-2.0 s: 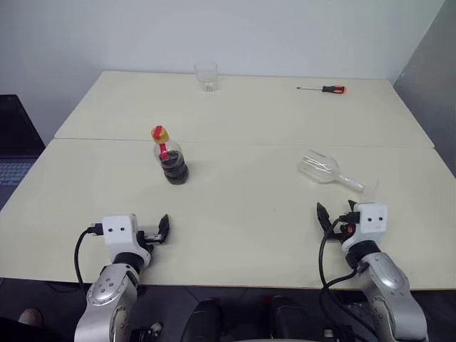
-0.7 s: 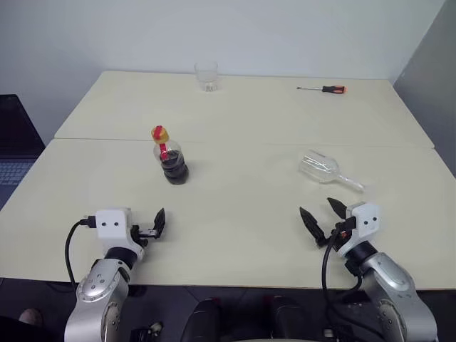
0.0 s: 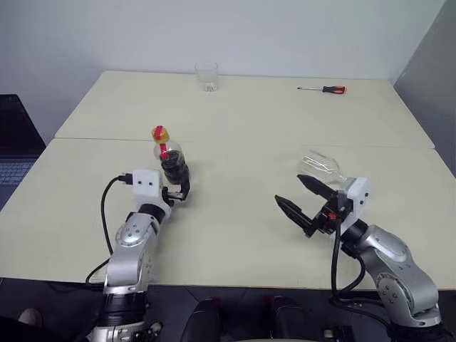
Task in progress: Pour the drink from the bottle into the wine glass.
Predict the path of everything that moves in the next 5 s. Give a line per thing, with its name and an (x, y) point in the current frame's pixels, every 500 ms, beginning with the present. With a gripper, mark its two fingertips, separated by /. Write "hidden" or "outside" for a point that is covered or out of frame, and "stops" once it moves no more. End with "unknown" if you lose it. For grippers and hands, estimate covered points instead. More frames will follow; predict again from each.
plastic bottle of dark drink: (171, 158) (171, 158) (182, 155) (181, 155) (226, 162) (233, 173) (234, 172) (236, 182) (235, 194) (233, 194) (225, 181)
yellow bottle cap with red tape: (160, 133) (160, 133) (175, 130) (173, 130) (223, 132) (238, 144) (239, 143) (238, 151) (235, 164) (231, 163) (221, 151)
left gripper: (154, 171)/(187, 170) (157, 157)/(190, 155) (170, 149)/(196, 150) (169, 149)/(195, 150) (222, 155)/(242, 167) (238, 163)/(253, 178) (239, 162)/(253, 178) (247, 173)/(256, 190) (248, 186)/(257, 205) (245, 185)/(255, 203) (232, 171)/(245, 187)
right gripper: (274, 195)/(297, 175) (272, 192)/(294, 172) (272, 189)/(294, 169) (270, 185)/(292, 164) (229, 155)/(252, 133) (222, 142)/(244, 123) (222, 140)/(230, 133) (219, 155)/(223, 142) (219, 174)/(220, 154) (223, 177)/(228, 148) (218, 166)/(231, 138)

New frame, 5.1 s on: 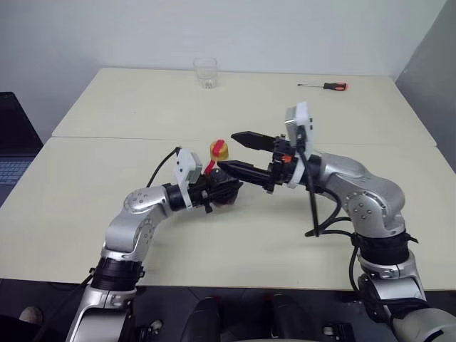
plastic bottle of dark drink: (223, 177) (229, 175) (232, 180) (235, 185) (237, 194) (232, 191) (223, 186) (226, 181) (227, 180) (224, 181) (222, 182)
yellow bottle cap with red tape: (219, 148) (227, 145) (231, 150) (234, 154) (234, 161) (226, 158) (216, 153) (220, 150) stops
left gripper: (229, 167)/(243, 183) (237, 165)/(251, 181) (242, 171)/(255, 188) (247, 178)/(259, 195) (251, 187)/(261, 205) (244, 182)/(256, 200) (230, 174)/(246, 190) (231, 170)/(248, 185) (232, 170)/(249, 185) (229, 171)/(245, 186) (227, 172)/(242, 187)
right gripper: (217, 163)/(231, 136) (199, 145)/(220, 122) (202, 150)/(215, 130) (203, 157)/(208, 139) (207, 175)/(204, 149) (212, 180)/(212, 143) (211, 163)/(223, 131) (197, 152)/(217, 123) (197, 148)/(218, 120) (206, 150)/(225, 121) (215, 152)/(233, 122)

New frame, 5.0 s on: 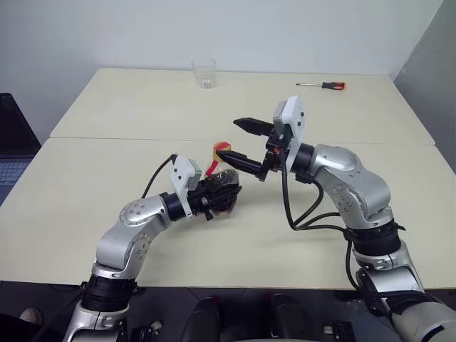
plastic bottle of dark drink: (222, 182) (217, 179) (219, 177) (224, 175) (227, 173) (226, 174) (225, 175) stops
yellow bottle cap with red tape: (222, 150) (217, 147) (218, 146) (223, 144) (227, 142) (227, 143) (227, 143) (225, 143) stops
right gripper: (215, 152)/(233, 122) (228, 157)/(244, 128) (221, 157)/(236, 128) (206, 148)/(223, 121) (203, 145)/(221, 118) (210, 148)/(228, 120) (217, 151)/(234, 122) (227, 154)/(243, 126) (240, 157)/(256, 132) (234, 155)/(249, 129) (214, 150)/(229, 124)

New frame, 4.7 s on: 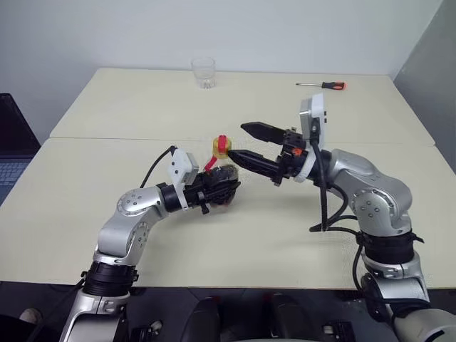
right gripper: (226, 152)/(240, 126) (206, 148)/(222, 123) (209, 143)/(227, 118) (213, 143)/(230, 118) (219, 147)/(235, 121) (225, 151)/(241, 126) (232, 157)/(247, 132) (220, 150)/(235, 125) (214, 145)/(224, 127) (212, 141)/(218, 130) (211, 141)/(218, 130)

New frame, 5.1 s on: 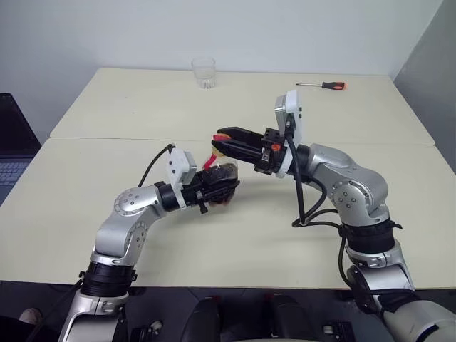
plastic bottle of dark drink: (221, 173) (224, 177) (225, 180) (224, 183) (223, 186) (221, 183) (209, 167) (214, 170) (219, 172) stops
yellow bottle cap with red tape: (222, 141) (224, 148) (223, 154) (221, 157) (229, 147) (230, 141) (286, 131) (343, 154) (399, 176) (396, 185) (394, 182)
left gripper: (225, 166)/(240, 182) (230, 170)/(244, 185) (232, 173)/(246, 189) (232, 176)/(247, 192) (230, 179)/(244, 195) (228, 176)/(242, 192) (213, 158)/(231, 172) (219, 161)/(236, 175) (224, 163)/(241, 178) stops
right gripper: (211, 142)/(217, 130) (213, 151)/(217, 138) (213, 159)/(214, 143) (212, 165)/(211, 147) (221, 157)/(218, 135) (222, 149)/(221, 130) (275, 133)/(283, 120) (334, 154)/(343, 145) (393, 175)/(404, 170) (383, 174)/(414, 172) (379, 152)/(416, 151)

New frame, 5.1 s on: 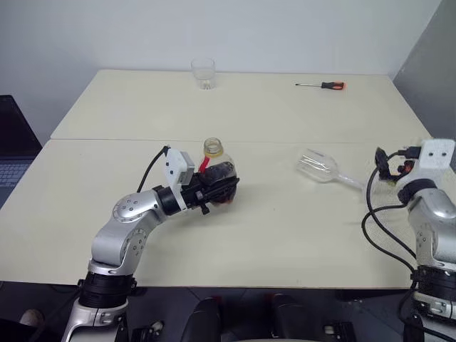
plastic bottle of dark drink: (217, 172) (209, 168) (172, 148) (140, 144) (130, 141) (130, 142) (133, 147) (133, 149) (133, 149) (134, 149) (138, 148)
left gripper: (223, 164)/(239, 179) (213, 159)/(232, 174) (169, 139)/(192, 147) (133, 137)/(159, 140) (120, 134)/(147, 136) (120, 136)/(146, 138) (123, 140)/(148, 142) (118, 139)/(153, 142) (117, 138)/(154, 140) (116, 149)/(150, 149) (136, 169)/(170, 170)
right gripper: (378, 148)/(416, 146) (286, 168)/(307, 145) (239, 170)/(254, 134) (215, 166)/(231, 132) (208, 162)/(225, 129) (208, 162)/(226, 128) (214, 163)/(230, 132) (216, 167)/(233, 136) (218, 167)/(235, 136) (230, 176)/(246, 146) (259, 185)/(277, 158)

